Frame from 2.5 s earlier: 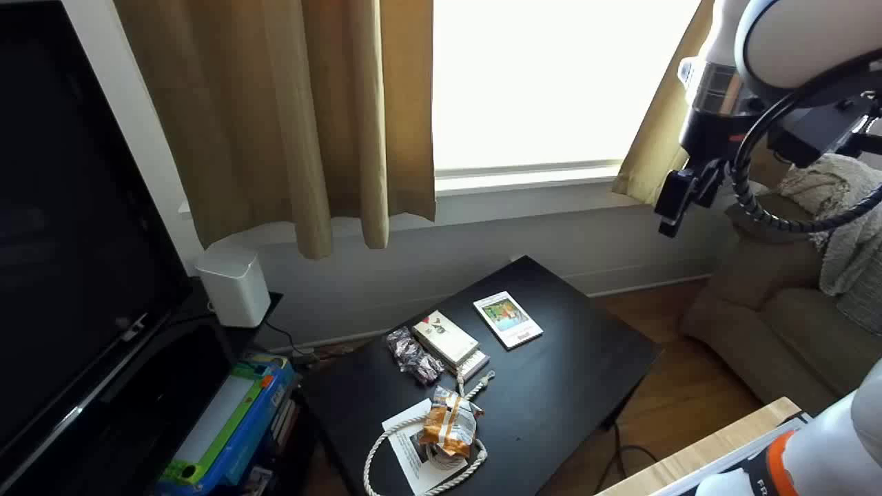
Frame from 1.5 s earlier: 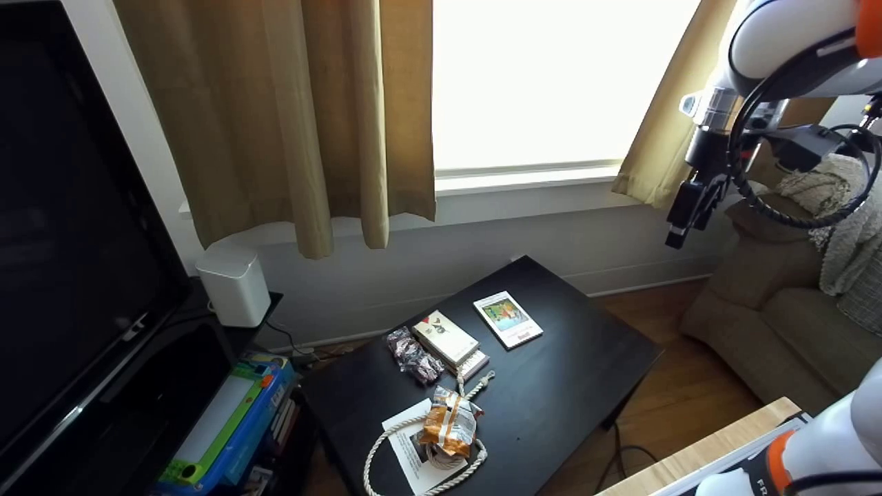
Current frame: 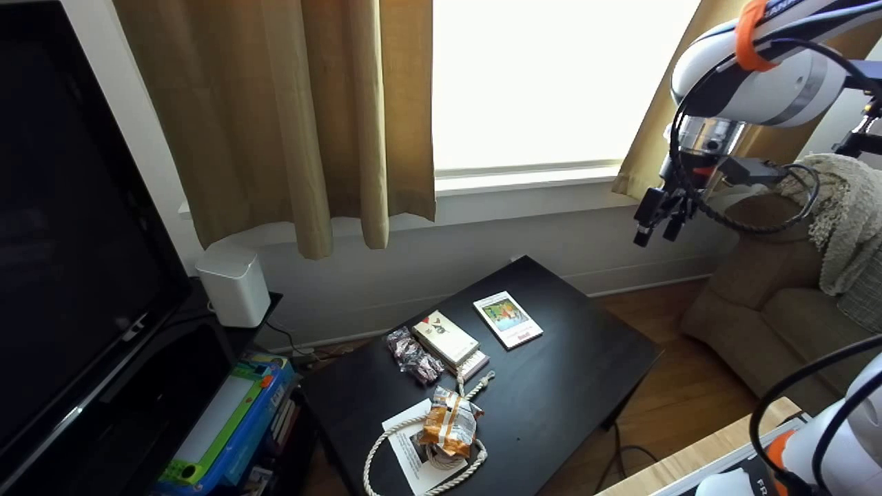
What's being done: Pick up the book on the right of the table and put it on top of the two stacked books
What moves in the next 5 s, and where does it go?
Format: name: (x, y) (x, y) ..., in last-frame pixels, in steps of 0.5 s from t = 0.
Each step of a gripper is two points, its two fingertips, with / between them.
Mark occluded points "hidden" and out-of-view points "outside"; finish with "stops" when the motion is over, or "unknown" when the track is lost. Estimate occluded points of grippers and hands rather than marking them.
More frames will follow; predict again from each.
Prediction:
gripper: (667, 239)/(642, 245) (618, 266)/(585, 267) (578, 284)/(547, 285) (570, 296)/(540, 298) (573, 306)/(543, 307) (570, 323)/(542, 325) (559, 325)/(534, 327) (546, 324)/(524, 326) (541, 328)/(521, 330) (538, 331)/(525, 332) (536, 330)/(529, 330)

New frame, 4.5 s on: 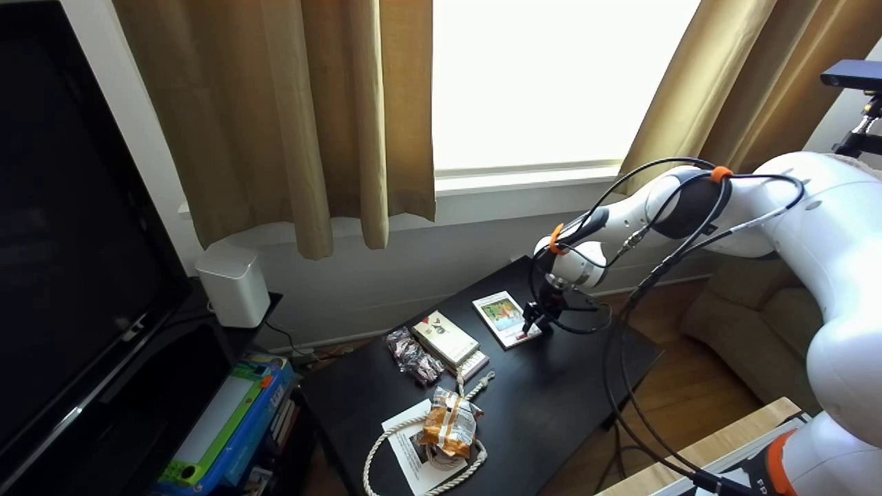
gripper: (537, 331)/(526, 332) (535, 330)/(530, 330) (534, 329)/(534, 329) (534, 329)/(534, 329) (533, 322)/(521, 322) (522, 312)/(499, 313) (519, 315)/(494, 321) (518, 314)/(493, 322) (514, 310)/(489, 320) stops

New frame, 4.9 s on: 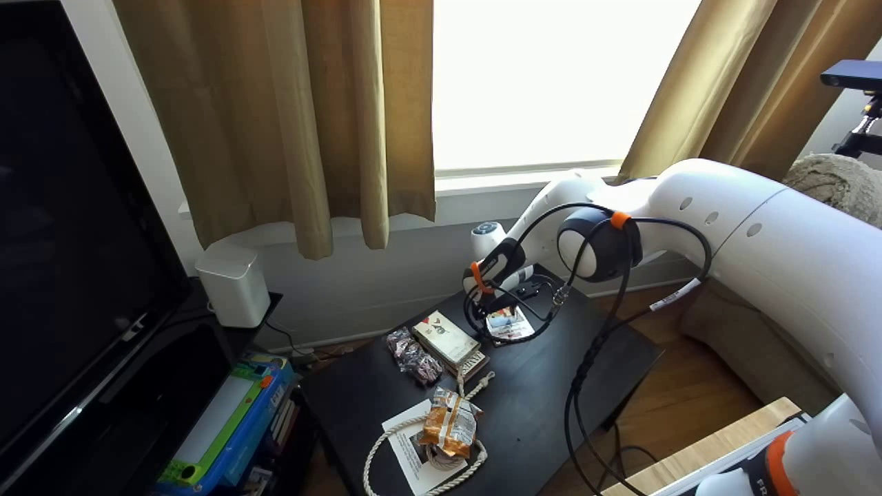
white paperback book with colorful cover picture: (503, 317) (506, 317) (511, 316) (512, 315) (512, 313) (507, 311) (498, 308) (489, 307) (484, 312) stops
gripper: (511, 313)/(486, 324) (509, 316)/(489, 325) (504, 321)/(497, 324) (501, 321)/(500, 322) (503, 319)/(501, 320) (498, 314)/(496, 315) (488, 310)/(486, 310) (483, 300)/(481, 300) (483, 293)/(481, 294) (487, 299)/(482, 300) (497, 305)/(478, 313)

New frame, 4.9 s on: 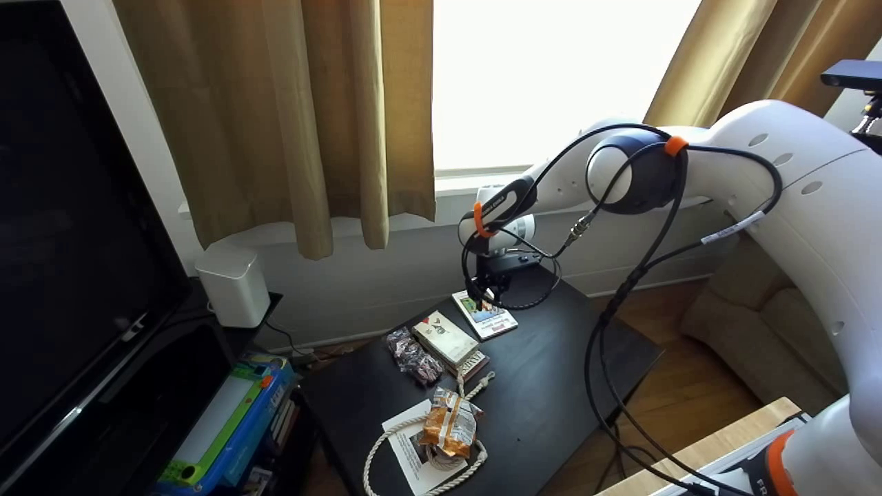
gripper: (496, 304)/(480, 310) (497, 303)/(475, 317) (494, 302)/(473, 317) (492, 300)/(471, 315) (490, 304)/(469, 318) (495, 307)/(474, 321) (494, 310)/(472, 324) (496, 316)/(475, 329) (491, 322)/(482, 327) (488, 323)/(485, 324) (487, 317)/(484, 318)

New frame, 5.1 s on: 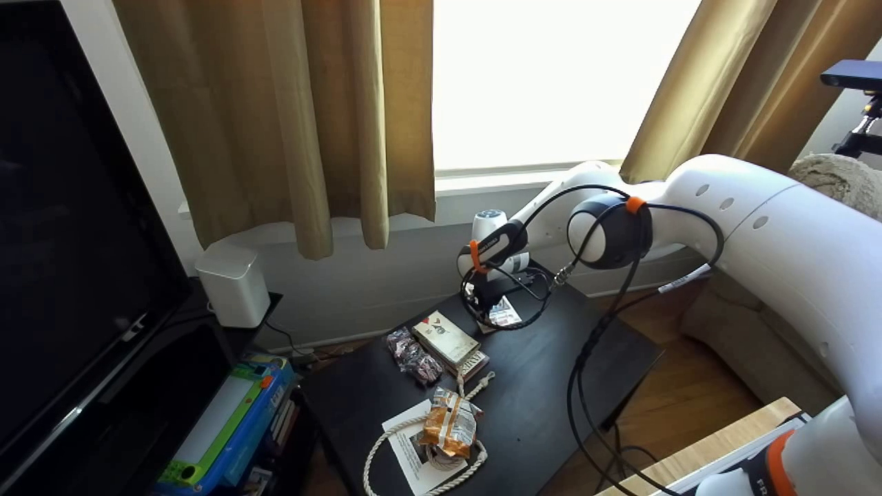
white paperback book with colorful cover picture: (491, 306) (478, 305) (470, 293) (462, 295) (460, 304) (458, 306) (442, 322) (446, 326) (450, 329) stops
gripper: (486, 316)/(483, 317) (477, 309)/(474, 310) (478, 292)/(475, 293) (475, 296)/(473, 297) (471, 303)/(469, 304) (469, 304)/(466, 305) (447, 320)/(445, 321) (452, 340)/(450, 342) (451, 343)/(442, 351) (449, 332)/(432, 348) (453, 312)/(439, 329)

